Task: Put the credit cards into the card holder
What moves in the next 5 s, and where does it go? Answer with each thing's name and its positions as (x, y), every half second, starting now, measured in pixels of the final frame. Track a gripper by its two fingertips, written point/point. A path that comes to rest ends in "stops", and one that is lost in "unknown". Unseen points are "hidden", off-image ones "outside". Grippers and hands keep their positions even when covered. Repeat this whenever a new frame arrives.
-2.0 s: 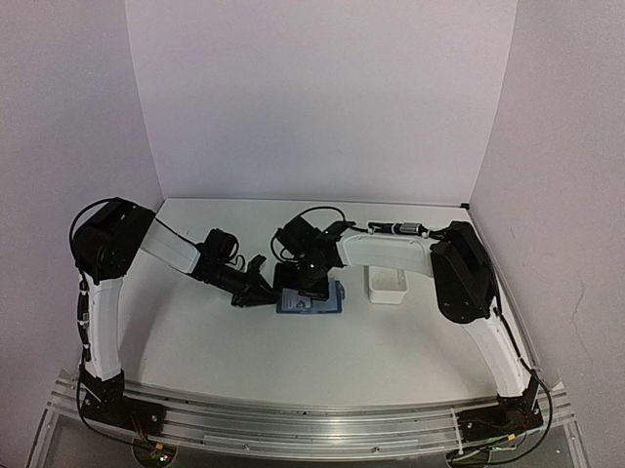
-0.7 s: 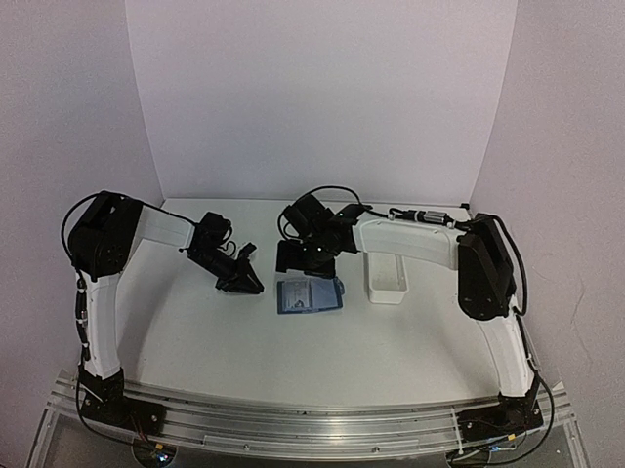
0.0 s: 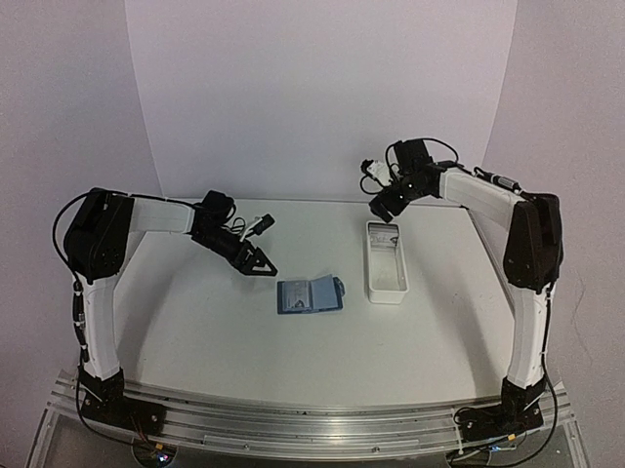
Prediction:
robot's left gripper: (264, 264)/(275, 273) (269, 242)/(280, 259) (266, 243)/(278, 258) (265, 244)/(277, 258) (265, 244)/(277, 258) (265, 244)/(277, 258) (266, 246)/(278, 259) stops
robot's right gripper: (373, 212)/(394, 188) (384, 234)/(383, 200) (380, 239)/(375, 208) (380, 239)/(375, 212) (380, 236)/(377, 222) (378, 228)/(378, 227) (379, 229)/(379, 228) (380, 228)/(380, 228) (380, 225)/(380, 225) (381, 222)/(381, 222) (380, 218)/(380, 217)

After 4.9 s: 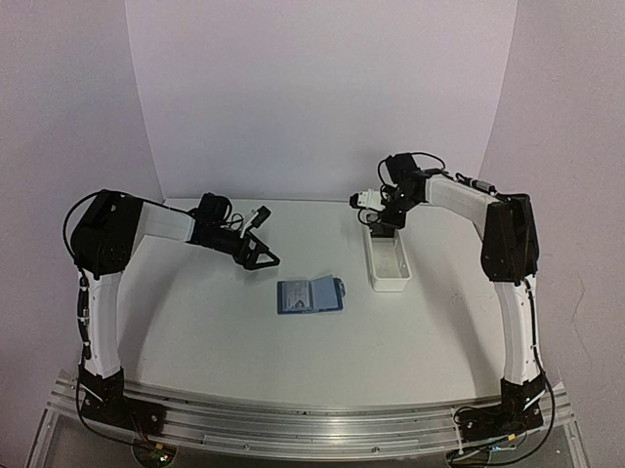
robot's right gripper: (380, 218)/(380, 218) (380, 224)/(380, 224) (383, 225)/(383, 225) (389, 224)/(389, 224) (389, 220)/(389, 220) (383, 221)/(383, 221) (388, 220)/(388, 219) (390, 224)/(390, 224) (392, 224)/(392, 221) (394, 226)/(394, 220) (393, 226)/(393, 226)

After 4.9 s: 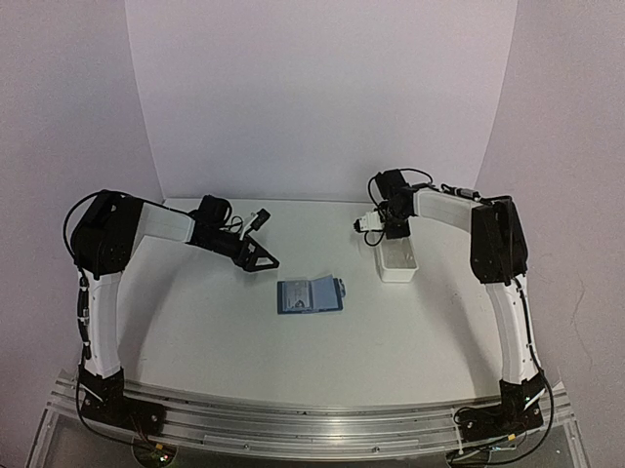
silver VIP credit card: hidden hidden (327, 181) (313, 182) (297, 179) (294, 183) (293, 220) (303, 281) (300, 280) (296, 286) (294, 292)
robot's left gripper: (266, 254)/(277, 265) (267, 254)/(277, 264) (270, 234)/(277, 244) (276, 192)/(277, 201) (288, 191)/(286, 193) (288, 183)/(286, 183) (289, 206)/(290, 205) (299, 279)/(299, 278) (295, 277)/(296, 276) (289, 285)/(290, 285) (288, 288)/(289, 288)
robot's right gripper: (393, 226)/(393, 226) (391, 220)/(391, 220) (367, 173)/(367, 173) (311, 190)/(311, 190) (302, 175)/(302, 175) (302, 181)/(302, 181) (305, 197)/(320, 198) (326, 274)/(348, 277) (327, 290)/(343, 291) (326, 292)/(335, 295) (328, 296)/(334, 299)

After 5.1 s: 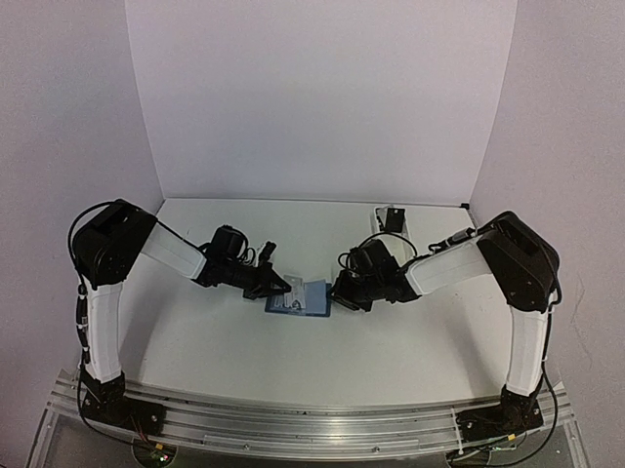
silver VIP credit card: (294, 292) (296, 295) (299, 297) (301, 298) (306, 297) (306, 295) (309, 297) (313, 300) (310, 299) stops
robot's left gripper: (288, 290)/(288, 290) (289, 293)/(289, 293) (292, 296)/(293, 295) (295, 297)/(295, 296) (302, 294)/(303, 294) (303, 295)/(312, 286) (296, 295)/(310, 286) (307, 302)/(321, 289) (301, 299)/(317, 287) stops
robot's right gripper: (328, 296)/(334, 299) (327, 296)/(334, 299) (326, 296)/(332, 300) (325, 296)/(331, 300) (323, 293)/(329, 296) (321, 293)/(326, 296) (320, 293)/(327, 296) (320, 290)/(326, 293) (325, 290)/(333, 293) (322, 272)/(335, 276) (313, 285)/(321, 289)

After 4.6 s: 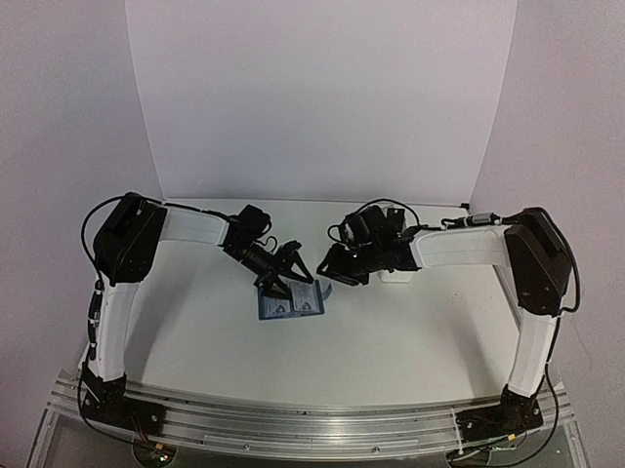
blue card holder: (291, 300) (293, 299) (295, 298) (293, 298) (295, 296) (296, 295) (296, 295) (296, 295) (296, 294) (296, 291) (295, 289)
silver VIP credit card: (305, 296) (307, 296) (310, 296) (309, 296) (311, 294) (311, 293) (311, 293) (311, 293) (311, 292) (310, 286) (308, 282)
robot's left gripper: (293, 298)/(311, 282) (297, 298)/(313, 284) (299, 296)/(315, 282) (298, 296)/(314, 282) (296, 291)/(315, 277) (285, 287)/(305, 277) (263, 293)/(284, 286) (262, 293)/(282, 287) (266, 289)/(277, 286) (269, 275)/(290, 277) (271, 278)/(288, 277)
robot's right gripper: (318, 271)/(329, 275) (314, 288)/(321, 292) (314, 292)/(323, 297) (313, 294)/(320, 297) (320, 287)/(326, 290) (324, 281)/(338, 286) (326, 285)/(338, 288) (327, 278)/(344, 283) (330, 289)/(330, 289) (321, 269)/(321, 269) (318, 262)/(318, 262)

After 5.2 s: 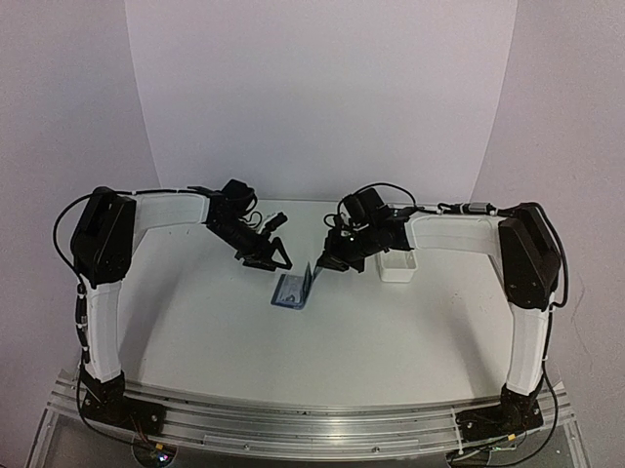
robot's left gripper: (275, 269)/(290, 268) (289, 283)/(303, 279) (294, 285)/(312, 283) (295, 283)/(314, 284) (293, 283)/(313, 284) (296, 286)/(314, 287) (293, 291)/(312, 293) (284, 289)/(304, 291) (288, 287)/(298, 288) (299, 287)/(312, 287) (314, 290)/(325, 289)
robot's right gripper: (318, 264)/(318, 264) (319, 267)/(319, 267) (319, 267)/(319, 267) (319, 267)/(319, 267) (319, 268)/(319, 268) (320, 268)/(320, 268) (320, 268)/(320, 268) (320, 268)/(320, 268) (320, 267)/(320, 267) (320, 267)/(320, 267) (326, 284)/(327, 284)

